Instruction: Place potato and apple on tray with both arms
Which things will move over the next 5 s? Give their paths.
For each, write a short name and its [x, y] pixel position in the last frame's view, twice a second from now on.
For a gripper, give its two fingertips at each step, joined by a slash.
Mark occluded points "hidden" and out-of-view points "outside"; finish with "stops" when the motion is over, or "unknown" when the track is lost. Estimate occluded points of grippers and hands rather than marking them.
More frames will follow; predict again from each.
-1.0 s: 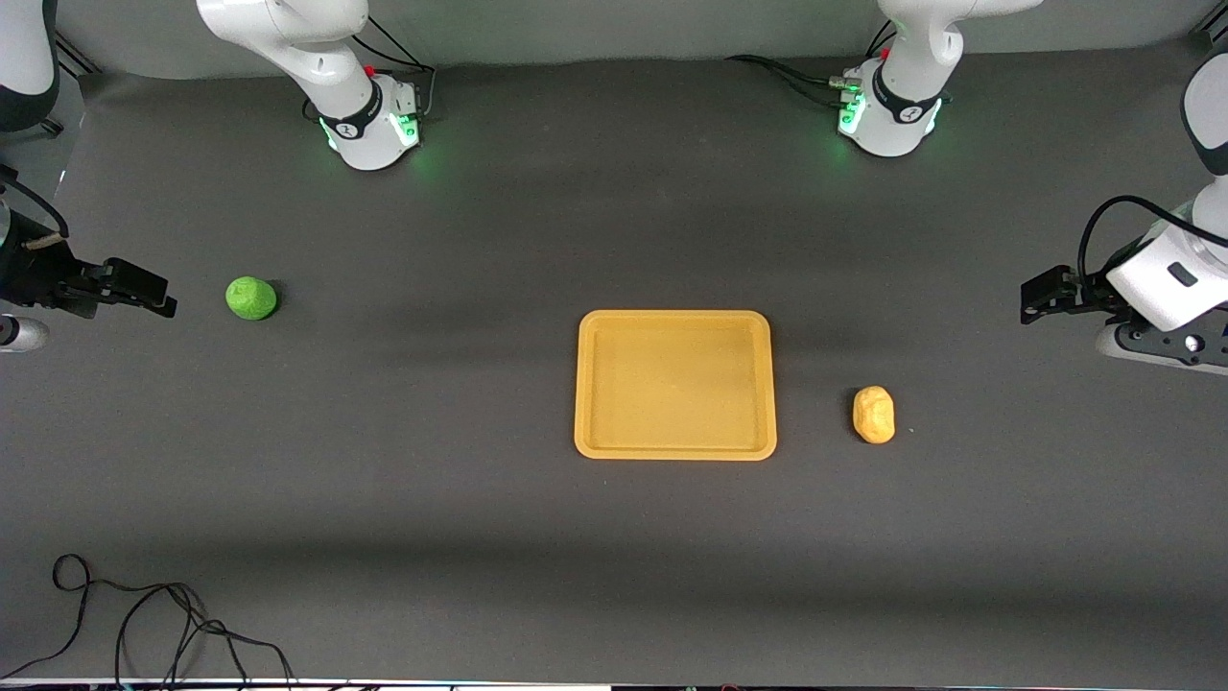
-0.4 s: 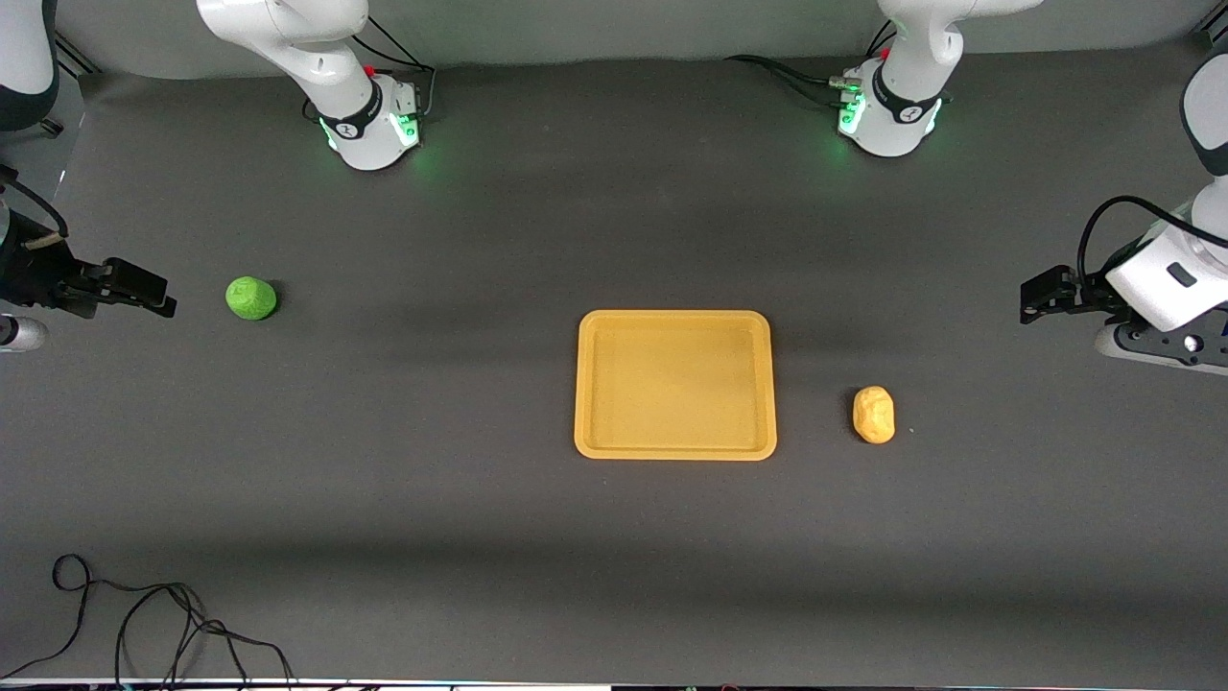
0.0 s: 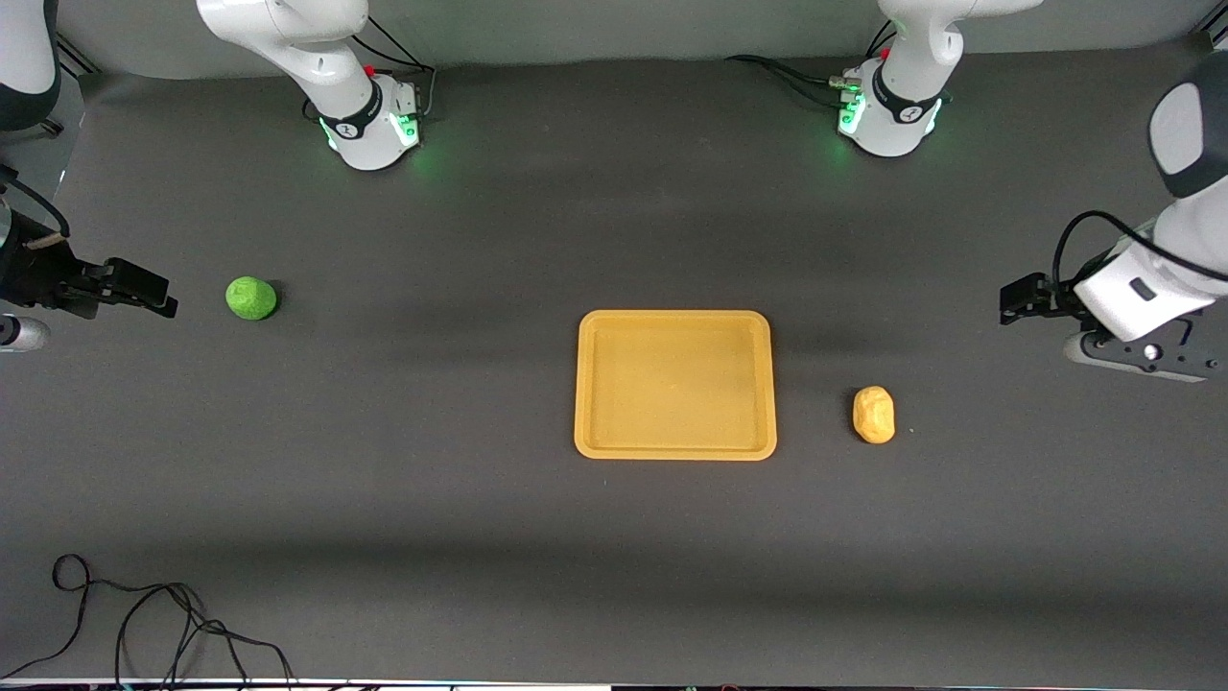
green apple: [249, 298] [249, 298] [249, 298] [249, 298] [249, 298] [249, 298] [249, 298] [249, 298] [232, 307] [151, 311] [300, 332]
yellow potato: [873, 413] [873, 413] [873, 413] [873, 413] [869, 413] [798, 410] hidden hidden [746, 386] stops
robot's left gripper: [1005, 319]/[1078, 331] [884, 378]/[940, 385] [852, 391]/[904, 398] [844, 411]/[894, 417] [847, 419]/[879, 421] [790, 427]/[823, 424] [729, 401]/[761, 398] [725, 394]/[776, 390] [776, 395]/[834, 391] [884, 374]/[951, 381] [942, 355]/[1010, 367]
robot's right gripper: [99, 311]/[171, 310] [87, 310]/[160, 308] [31, 255]/[98, 254] [94, 205]/[151, 202] [141, 242]/[191, 240] [179, 274]/[226, 276] [209, 291]/[255, 293] [220, 292]/[263, 295] [220, 306]/[251, 306] [127, 310]/[167, 305] [168, 339]/[216, 332]

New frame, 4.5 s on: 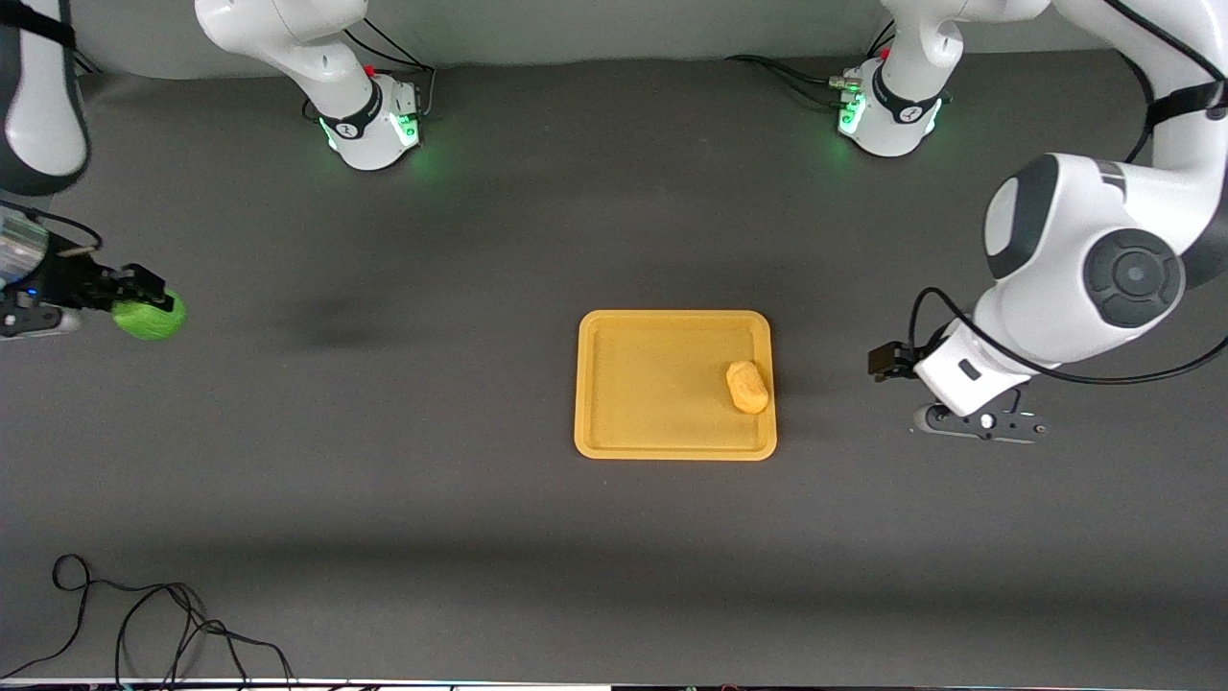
green apple: [148, 311] [297, 331] [446, 352] [586, 352] [665, 350] [666, 372] stops
robot's left gripper: [883, 374]/[950, 381] [942, 355]/[1010, 367] [966, 342]/[1036, 353] [1032, 324]/[1110, 338] [1039, 324]/[1118, 336] [1035, 323]/[1112, 334] [1030, 323]/[1107, 334] [1035, 312]/[1114, 324] [1039, 309]/[1119, 320] [1044, 309]/[1124, 320] [1048, 309]/[1129, 320]
robot's right gripper: [129, 310]/[168, 306] [165, 338]/[213, 331] [383, 366]/[431, 366] [593, 330]/[636, 338] [651, 349]/[688, 356] [645, 370]/[680, 376] [641, 373]/[690, 381] [593, 321]/[655, 335] [421, 308]/[491, 318] [241, 281]/[312, 285] [134, 288]/[204, 288]

